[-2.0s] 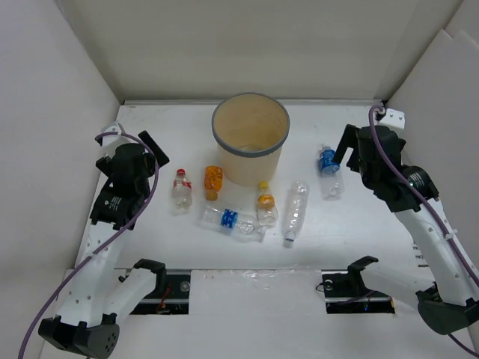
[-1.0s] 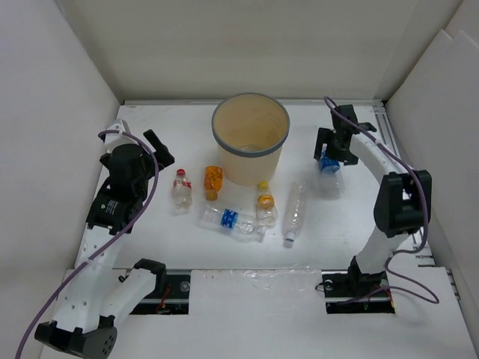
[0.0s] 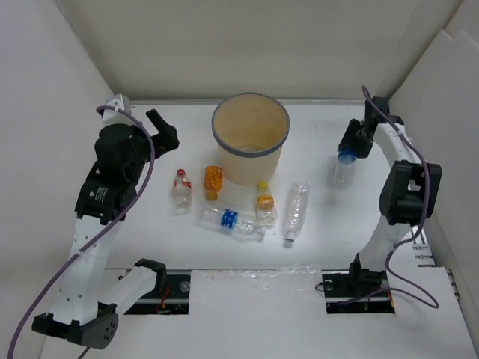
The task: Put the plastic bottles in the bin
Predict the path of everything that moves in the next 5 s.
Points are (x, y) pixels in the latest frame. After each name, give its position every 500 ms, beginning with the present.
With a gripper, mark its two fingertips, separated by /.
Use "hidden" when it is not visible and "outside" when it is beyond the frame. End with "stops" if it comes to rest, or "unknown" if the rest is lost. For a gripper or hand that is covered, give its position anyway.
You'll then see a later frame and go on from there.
blue-label water bottle: (346, 162) (286, 109) (227, 103) (227, 88) (242, 102) (250, 152) (243, 148) (251, 153) hidden hidden (252, 155)
clear unlabelled bottle: (296, 211) (293, 210) (296, 211) (296, 211) (294, 211) (294, 211) (294, 206) (306, 181) (271, 148) (231, 137) (236, 123)
robot's left gripper: (145, 140)/(174, 128) (207, 114)/(227, 122) (219, 113)/(233, 123) (229, 97)/(236, 99) (244, 94)/(261, 97) (237, 80)/(259, 84) (209, 96)/(234, 99) (219, 123)/(241, 128) (239, 138)/(248, 155) (241, 137)/(249, 152) (246, 90)/(254, 93)
robot's right gripper: (339, 151)/(351, 157) (275, 92)/(285, 92) (207, 94)/(213, 93) (229, 89)/(241, 89) (279, 139)/(304, 145) (293, 179)/(317, 187) (290, 194)/(309, 201) (302, 183)/(314, 187) (278, 109)/(289, 107) (208, 126)/(217, 119) (264, 97)/(288, 93)

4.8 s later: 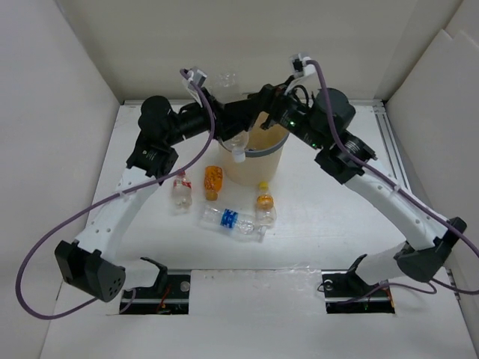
clear unlabelled bottle: (231, 115) (245, 138) (248, 149) (246, 152) (246, 152) (246, 152) hidden hidden hidden (246, 152) (246, 152)
yellow-cap bottle: (266, 205) (266, 205) (265, 204) (265, 205) (280, 203) (281, 166) (262, 145) (249, 130) (262, 121) (271, 121) (267, 132)
robot's left gripper: (246, 113)/(252, 119) (248, 85)/(268, 89) (239, 84)/(260, 90) (205, 91)/(230, 97) (207, 111)/(232, 114) (244, 129)/(255, 137) (247, 131)/(254, 143) (252, 127)/(253, 130) (253, 80)/(261, 82) (244, 87)/(264, 88) (174, 104)/(201, 94)
robot's right gripper: (227, 103)/(248, 95) (281, 132)/(307, 131) (267, 196)/(291, 197) (259, 210)/(279, 211) (272, 212)/(290, 215) (279, 174)/(295, 174) (245, 157)/(260, 151) (236, 153)/(250, 146) (270, 148)/(295, 146) (251, 199)/(272, 183) (239, 235)/(253, 217)

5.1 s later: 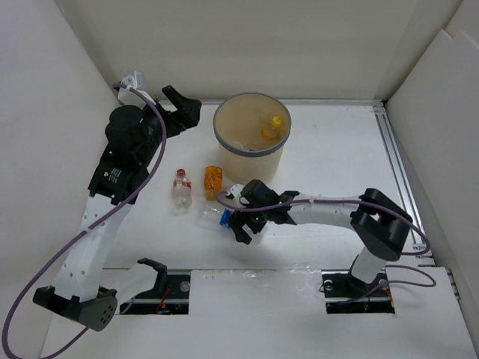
blue-label water bottle: (231, 221) (226, 205) (229, 167) (229, 144) (233, 130) (252, 140) (261, 146) stops
red-cap cola bottle: (182, 191) (182, 191) (182, 191) (182, 191) (182, 191) (182, 191) (182, 191) (182, 191) (184, 190) (184, 190) (185, 169)
robot's left gripper: (172, 111)/(199, 101) (173, 136)/(200, 129) (198, 135)/(221, 138) (210, 134)/(231, 136) (232, 100)/(241, 100) (239, 88)/(259, 86) (188, 109)/(211, 96) (168, 169)/(188, 152) (173, 189)/(191, 176) (179, 185)/(189, 177) (176, 161)/(186, 153)
robot's right gripper: (237, 240)/(250, 222) (237, 244)/(243, 234) (232, 187)/(244, 181) (221, 178)/(231, 171) (236, 167)/(261, 156) (270, 174)/(296, 167) (266, 181)/(292, 172) (258, 190)/(283, 178) (260, 194)/(284, 181) (258, 196)/(281, 183) (233, 205)/(251, 187)

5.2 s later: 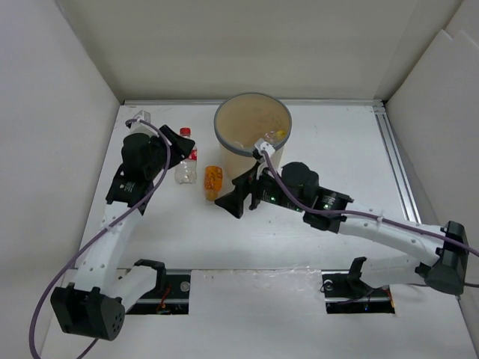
red-cap cola bottle: (186, 156) (194, 149) (197, 142) (214, 134) (244, 130) (247, 134) stops
small orange bottle: (213, 182) (213, 182) (213, 182) (213, 182) (213, 182) (213, 182) (213, 182) (211, 184) (206, 187) (201, 159) (200, 159)
robot's left gripper: (181, 148)/(192, 142) (195, 136)/(203, 135) (196, 132)/(203, 132) (177, 95)/(196, 87) (176, 142)/(197, 128) (190, 158)/(211, 146) (196, 172)/(216, 161) (201, 180)/(214, 173) (198, 183)/(209, 176) (191, 146)/(202, 144) (195, 143)/(204, 147)
robot's right gripper: (215, 200)/(231, 182) (184, 184)/(197, 168) (182, 169)/(192, 159) (205, 130)/(218, 124) (246, 104)/(269, 101) (267, 106)/(291, 103) (279, 135)/(300, 126) (280, 140)/(302, 131) (276, 146)/(296, 135) (230, 179)/(241, 163) (198, 181)/(202, 166)

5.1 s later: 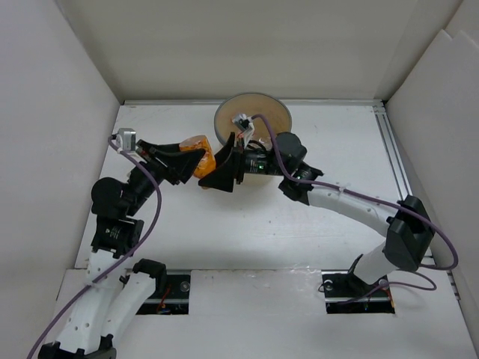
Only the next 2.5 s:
small orange bottle: (200, 159) (203, 151) (231, 120) (254, 109) (249, 135) (251, 135)
robot's left gripper: (194, 142)/(203, 147) (190, 132)/(206, 138) (166, 116)/(187, 107) (168, 132)/(192, 120) (155, 132)/(182, 119) (122, 158)/(151, 143)
robot's right gripper: (198, 181)/(200, 167) (198, 176)/(199, 169) (235, 120)/(242, 116) (250, 109)/(268, 104) (277, 113)/(306, 109) (330, 152)/(362, 151)

